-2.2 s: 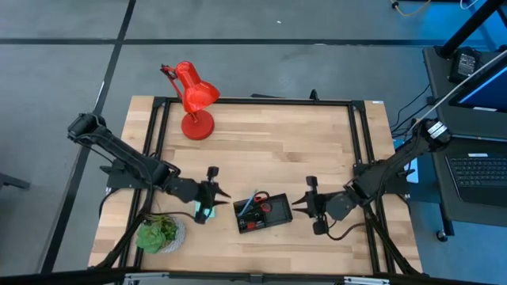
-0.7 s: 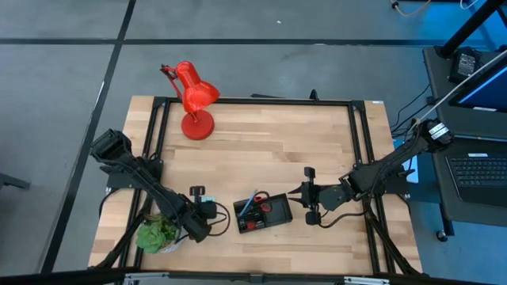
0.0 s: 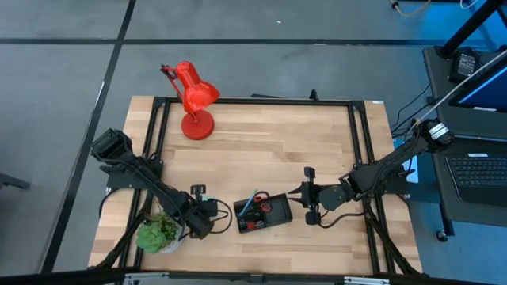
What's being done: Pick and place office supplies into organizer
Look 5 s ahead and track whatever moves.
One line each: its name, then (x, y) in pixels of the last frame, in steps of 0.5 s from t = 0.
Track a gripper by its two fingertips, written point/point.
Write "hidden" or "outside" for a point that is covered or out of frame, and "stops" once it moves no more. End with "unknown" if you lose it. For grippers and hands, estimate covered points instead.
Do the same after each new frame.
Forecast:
light blue sticky note pad: (205, 207) (206, 208) (207, 209) (210, 213) (213, 218) (216, 224) (220, 232) (224, 242) (228, 252) stops
robot's left gripper: (208, 211)/(208, 211) (205, 217)/(205, 217) (207, 219)/(207, 219) (208, 219)/(208, 219) (208, 219)/(208, 219) (212, 227)/(212, 227) (220, 245)/(220, 245) (223, 263)/(223, 263) stops
robot's right gripper: (288, 198)/(288, 194) (288, 199)/(288, 194) (288, 199)/(288, 194) (288, 199)/(288, 194) (288, 199)/(288, 194) (288, 199)/(288, 194) (288, 199)/(288, 194) (288, 198)/(288, 194) (287, 208)/(287, 203) (273, 226)/(272, 221) (259, 239)/(257, 235)

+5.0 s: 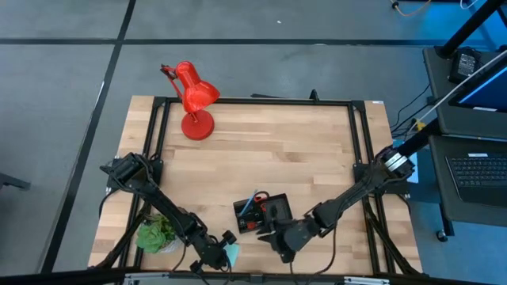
light blue sticky note pad: (229, 254) (229, 254) (229, 254) (231, 253) (232, 250) (234, 247) (235, 245) (235, 244) (233, 243) stops
robot's left gripper: (223, 263)/(223, 263) (223, 263)/(223, 263) (223, 262)/(223, 262) (226, 260)/(226, 260) (231, 255)/(231, 255) (232, 253)/(232, 253) (233, 254)/(233, 254) (233, 255)/(231, 257) (227, 260)/(225, 263) (224, 260)/(222, 263) (222, 249)/(219, 253)
robot's right gripper: (259, 239)/(257, 235) (251, 245)/(249, 242) (243, 250)/(240, 247) (242, 251)/(239, 248) (241, 245)/(239, 242) (242, 243)/(239, 240) stops

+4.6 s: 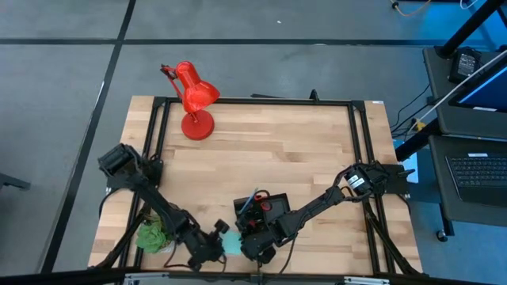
light blue sticky note pad: (232, 243) (231, 241) (229, 239) (228, 237) (228, 237) (230, 236) (229, 236) (229, 236) (229, 240) (236, 248) (252, 235)
robot's left gripper: (224, 254)/(222, 256) (222, 249)/(219, 254) (220, 240)/(215, 245) (222, 240)/(218, 244) (225, 237)/(222, 241) (231, 240)/(228, 245) (230, 239)/(227, 242) (228, 241)/(228, 241) (228, 244)/(228, 244) (236, 251)/(236, 251) (256, 237)/(256, 237)
robot's right gripper: (244, 243)/(241, 240) (242, 241)/(240, 237) (241, 238)/(239, 234) (240, 237)/(238, 233) (240, 237)/(238, 233) (239, 237)/(237, 233) (239, 237)/(237, 233) (239, 237)/(237, 233) (240, 241)/(238, 237) (255, 247)/(253, 242) (280, 233)/(278, 229)

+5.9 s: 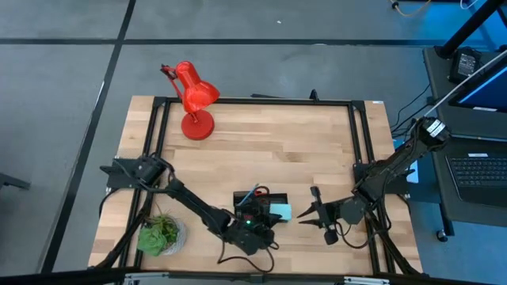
robot's left gripper: (281, 217)/(281, 217) (276, 211)/(276, 211) (277, 209)/(277, 209) (277, 209)/(277, 211) (277, 218)/(276, 220) (278, 216)/(277, 219) (280, 212)/(278, 219) (278, 211)/(275, 218) (277, 211)/(274, 219) (262, 182)/(260, 190) (235, 149)/(235, 157)
robot's right gripper: (299, 223)/(297, 218) (299, 223)/(297, 218) (299, 223)/(297, 218) (299, 223)/(297, 218) (299, 223)/(297, 218) (299, 223)/(297, 218) (299, 223)/(297, 218) (299, 223)/(297, 218) (298, 223)/(297, 219) (297, 214)/(296, 210) (307, 191)/(305, 187)

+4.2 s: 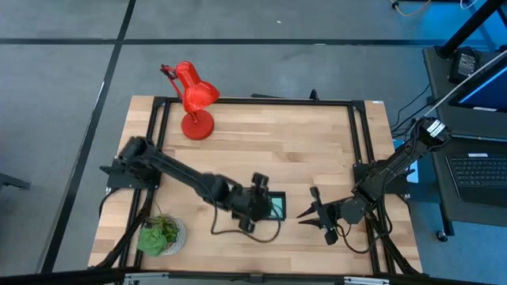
robot's left gripper: (272, 201)/(269, 209) (253, 168)/(252, 176) (223, 141)/(224, 149) (205, 139)/(207, 146) (193, 137)/(195, 144) (196, 137)/(198, 144) stops
robot's right gripper: (299, 223)/(297, 218) (301, 206)/(300, 201) (310, 183)/(309, 178) (322, 168)/(321, 163) (324, 167)/(323, 162) (318, 167)/(318, 163) stops

